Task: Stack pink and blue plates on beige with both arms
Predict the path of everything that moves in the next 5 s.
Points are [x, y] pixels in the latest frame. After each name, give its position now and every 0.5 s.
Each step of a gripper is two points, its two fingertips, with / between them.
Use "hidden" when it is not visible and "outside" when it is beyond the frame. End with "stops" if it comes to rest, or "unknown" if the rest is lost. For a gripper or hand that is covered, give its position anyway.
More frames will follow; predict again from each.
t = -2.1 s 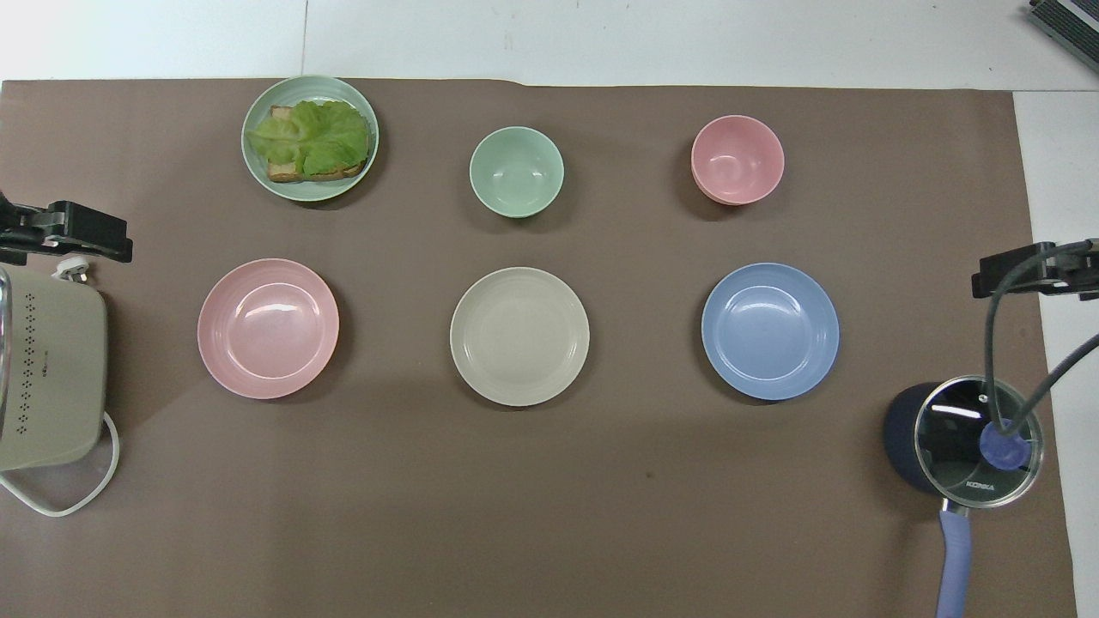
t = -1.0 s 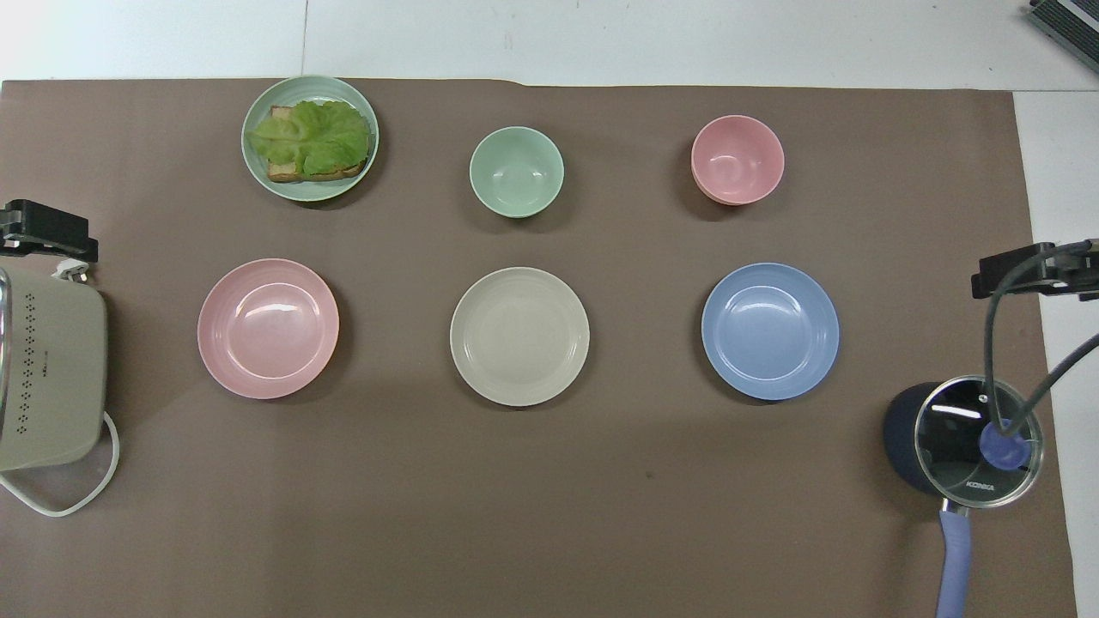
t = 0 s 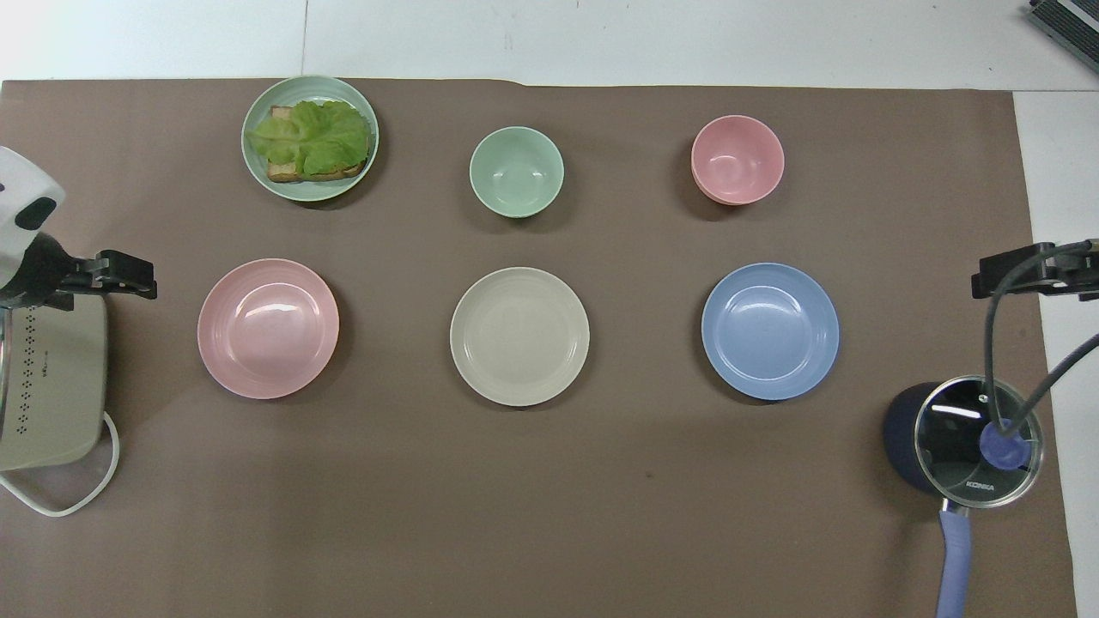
pink plate: [268, 328] [268, 328] [270, 331] [275, 323] [305, 301] [419, 304] [508, 316] [518, 333] stops
robot's left gripper: [197, 314]/[129, 325] [226, 346]/[164, 359] [208, 355]/[196, 359] [205, 357]/[203, 358] [232, 329]/[230, 330] [390, 331]/[388, 332] [444, 348]/[442, 349] [460, 343]/[435, 358] [379, 314]/[315, 337] [198, 268]/[120, 276] [134, 244]/[38, 249]
robot's right gripper: [1083, 288]/[981, 286] [1083, 288]/[981, 286] [1083, 288]/[981, 286] [1086, 288]/[984, 286] [1086, 288]/[984, 286] [1086, 288]/[984, 286] [1092, 289]/[990, 286] [1091, 289]/[990, 286] [1090, 290]/[989, 287] [1063, 286]/[967, 283] [945, 291]/[872, 288]

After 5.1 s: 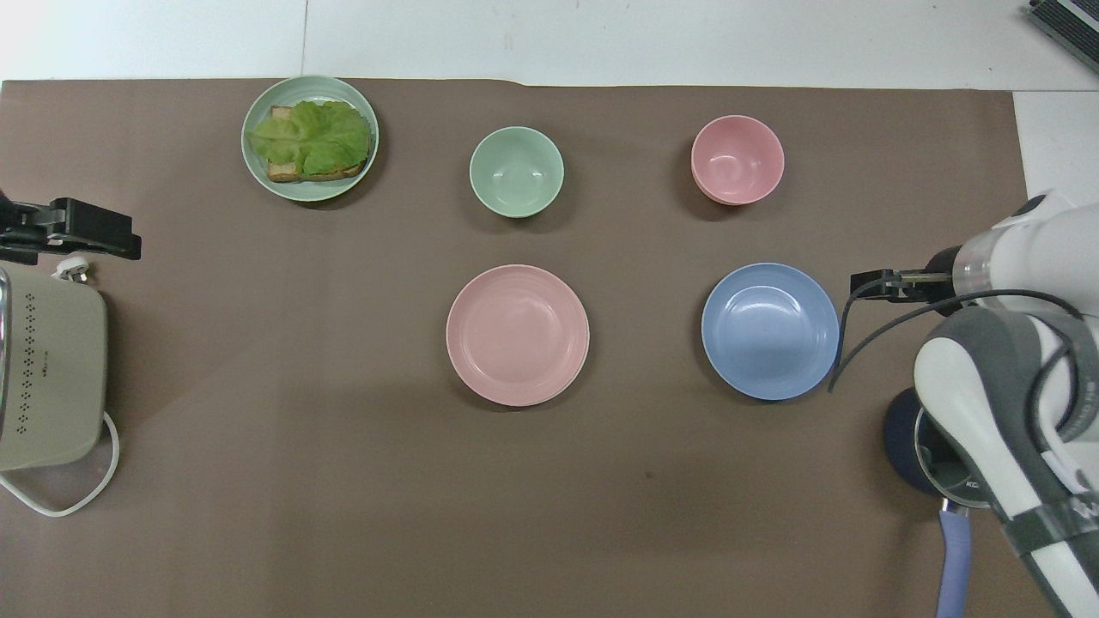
blue plate: [769, 331] [769, 331] [769, 331] [765, 325] [754, 319] [712, 317] [617, 330] [533, 350] [512, 355] [510, 353] [518, 348]
robot's left gripper: [127, 248]/[29, 254] [121, 256]/[21, 261] [121, 256]/[21, 261] [122, 256]/[21, 262] [119, 262]/[18, 268] [87, 261]/outside stops
robot's right gripper: [930, 293]/[859, 291] [878, 300]/[817, 297] [871, 310]/[814, 308] [845, 318]/[817, 318] [830, 318]/[827, 317] [791, 315]/[788, 315] [688, 325]/[685, 325] [604, 352]/[601, 352] [583, 353]/[580, 353] [583, 349]/[580, 349] [591, 342]/[589, 342]

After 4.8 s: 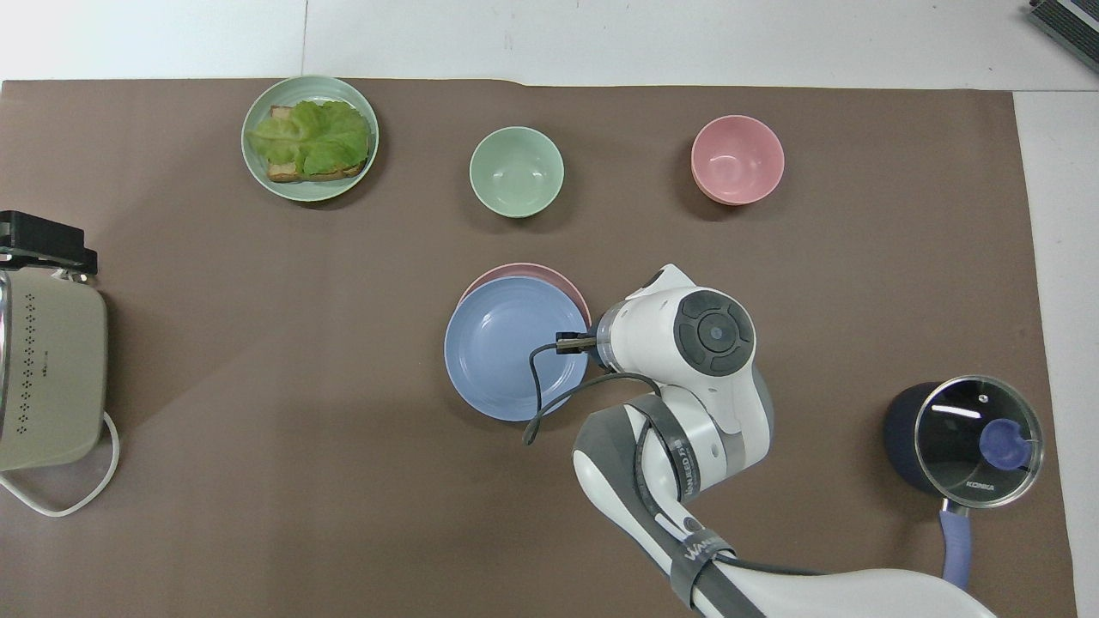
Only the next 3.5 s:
robot's right gripper: [590, 344]/[587, 344] [591, 338]/[588, 338] [598, 325]/[595, 326] [604, 325]/[592, 325] [673, 296]/[612, 291] [870, 293]/[800, 270] [1037, 285]/[941, 265] [1045, 292]/[945, 276]

